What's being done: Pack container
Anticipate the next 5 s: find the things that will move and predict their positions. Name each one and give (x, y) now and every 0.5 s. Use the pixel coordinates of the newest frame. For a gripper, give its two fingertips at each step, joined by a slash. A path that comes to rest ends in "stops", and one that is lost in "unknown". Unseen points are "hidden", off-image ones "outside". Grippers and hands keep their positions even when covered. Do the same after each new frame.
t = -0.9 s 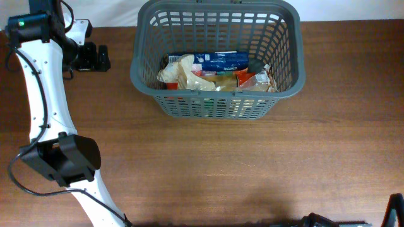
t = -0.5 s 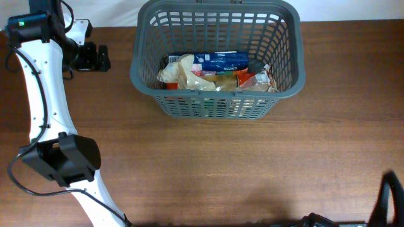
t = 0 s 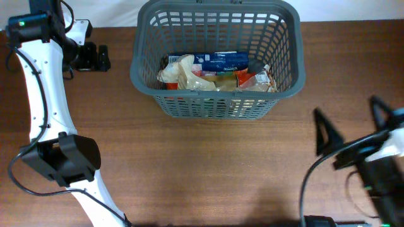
robot's left gripper: (76, 68)/(109, 66) (76, 68)/(109, 66) (76, 68)/(109, 66) (76, 68)/(109, 66) (76, 68)/(109, 66) (58, 69)/(99, 69) (59, 98)/(110, 100) (88, 127)/(128, 129) (101, 137)/(137, 139) (104, 140)/(139, 142) (104, 140)/(139, 142)
robot's right gripper: (317, 108)/(364, 97) (292, 140)/(331, 128) (278, 145)/(309, 136) (275, 146)/(305, 137) stops

